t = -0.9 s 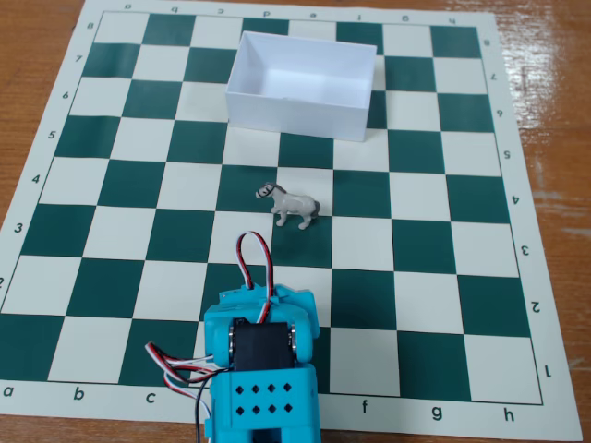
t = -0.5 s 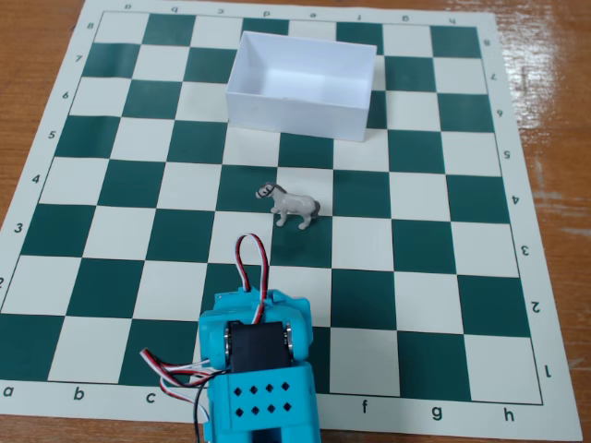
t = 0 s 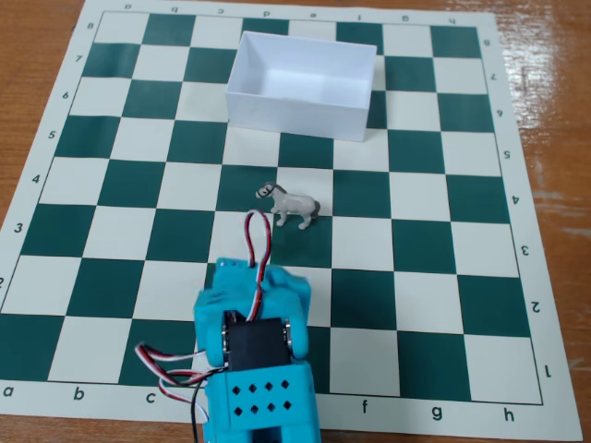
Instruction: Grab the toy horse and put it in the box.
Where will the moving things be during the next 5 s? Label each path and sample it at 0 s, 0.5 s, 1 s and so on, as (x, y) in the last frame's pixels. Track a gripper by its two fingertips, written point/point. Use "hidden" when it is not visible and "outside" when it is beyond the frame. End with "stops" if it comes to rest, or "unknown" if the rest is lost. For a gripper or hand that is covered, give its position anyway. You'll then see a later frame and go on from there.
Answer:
gray toy horse: (290, 204) hidden hidden hidden hidden hidden hidden hidden hidden (261, 84) (261, 84)
gripper: outside (265, 399)/(291, 356) (277, 362)/(316, 331) (275, 349)/(310, 324) (274, 347)/(277, 345) (293, 235)/(295, 231) (322, 140)/(323, 137) (282, 171)/(283, 168) (284, 175)/(293, 152) (288, 277)/(288, 277) (278, 405)/(278, 405)

